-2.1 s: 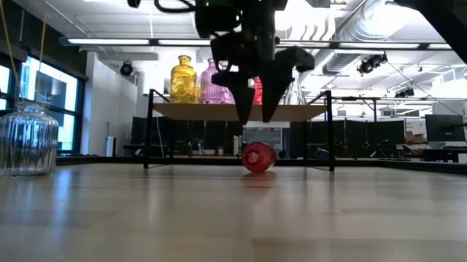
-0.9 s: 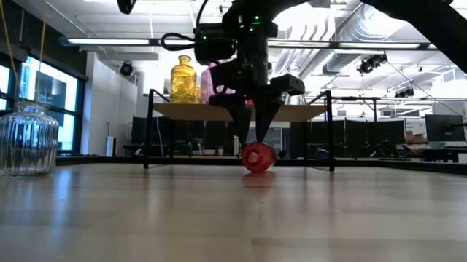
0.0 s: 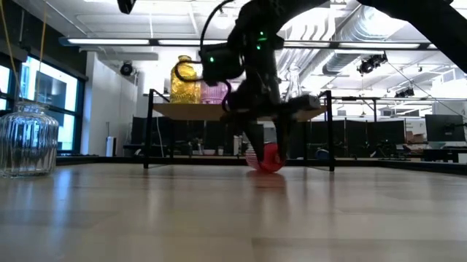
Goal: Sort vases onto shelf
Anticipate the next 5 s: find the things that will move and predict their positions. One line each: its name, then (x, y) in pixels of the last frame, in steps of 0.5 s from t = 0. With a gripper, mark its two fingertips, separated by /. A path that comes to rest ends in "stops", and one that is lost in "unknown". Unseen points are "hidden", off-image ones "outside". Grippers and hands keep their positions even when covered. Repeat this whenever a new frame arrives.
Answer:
robot's right gripper: (281, 158)/(262, 159) (275, 165)/(257, 164) (247, 137)/(234, 133) (306, 113)/(304, 118) (290, 133)/(301, 131) (261, 136)/(278, 133) (297, 118)/(313, 118) (257, 86)/(273, 97) (259, 121)/(276, 129) (267, 145)/(284, 150) (267, 154)/(284, 157)

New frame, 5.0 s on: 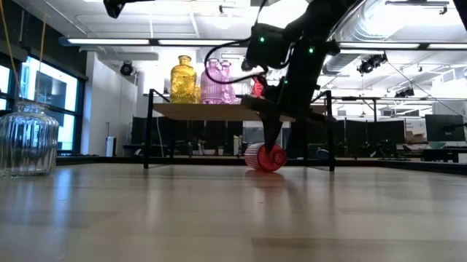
red ribbed glass vase: (266, 156) (266, 157) (266, 157) (257, 136) (244, 61) (263, 29) (313, 41) (408, 71) (458, 111) (466, 143) (466, 143)
robot's left gripper: outside outside outside outside (157, 3)/outside (157, 9)/outside (158, 10)/outside (160, 14)/(159, 2) stops
robot's right gripper: (267, 154)/(284, 157) (267, 165)/(284, 166) (276, 169)/(285, 169) (270, 153)/(278, 154) (267, 56)/(274, 60) outside/(301, 8) outside/(371, 4) outside outside outside outside/(386, 15)

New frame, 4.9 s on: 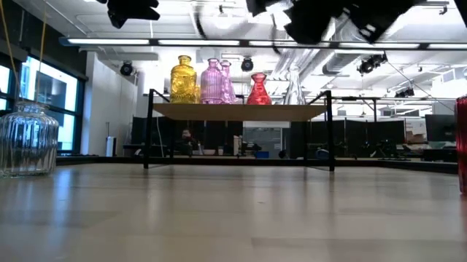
robot's right gripper: outside/(422, 3) (346, 31)/(356, 38) (421, 31)/(435, 34) (463, 26)/outside outside outside outside outside outside outside outside

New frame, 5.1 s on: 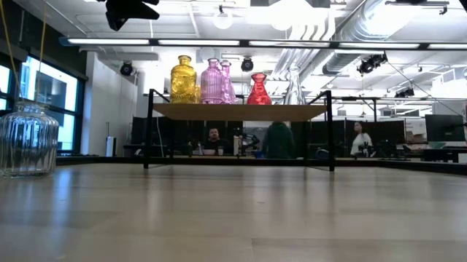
robot's left gripper: (161, 16)/(161, 3) (161, 15)/(161, 3) (161, 16)/(161, 4) (161, 16)/(161, 4) (160, 16)/(161, 6) (159, 14)/(159, 4) (159, 14)/(160, 3) outside outside stops
robot's right gripper: outside outside outside outside (443, 27)/(466, 36) (427, 47)/(446, 52) (402, 56)/(417, 61) (407, 56)/(426, 59) (453, 10)/outside outside outside

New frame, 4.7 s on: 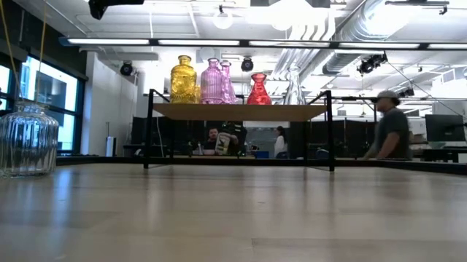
red ribbed glass vase: hidden hidden hidden hidden (466, 106) (441, 83) (368, 66) (298, 64) (264, 65) (259, 69) (259, 76)
robot's right gripper: outside outside outside outside outside (427, 39)/(432, 42) (351, 30)/(355, 32) (289, 34)/(294, 37) (257, 38)/(262, 40) (251, 43)/(255, 45) (255, 51)/(258, 53)

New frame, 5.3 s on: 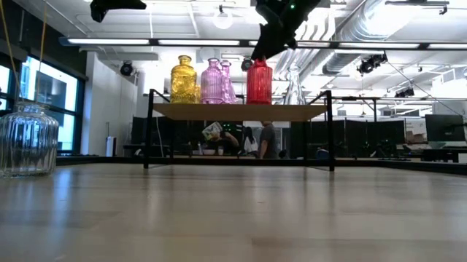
robot's left gripper: (148, 5)/outside (148, 6)/outside (148, 6)/outside (148, 6)/outside (148, 4)/outside (100, 0)/outside (37, 25)/(23, 1) (23, 67)/(11, 51) (30, 100)/(17, 91) (30, 103)/(15, 95) (36, 97)/(19, 88)
robot's right gripper: (252, 58)/(255, 59) (253, 60)/(256, 62) (252, 61)/(256, 62) (251, 59)/(255, 60) (245, 28)/(250, 31) (245, 12)/(250, 17) (245, 1)/(250, 9) outside/(250, 4) outside/(251, 5) outside/(254, 8) (249, 0)/(255, 9)

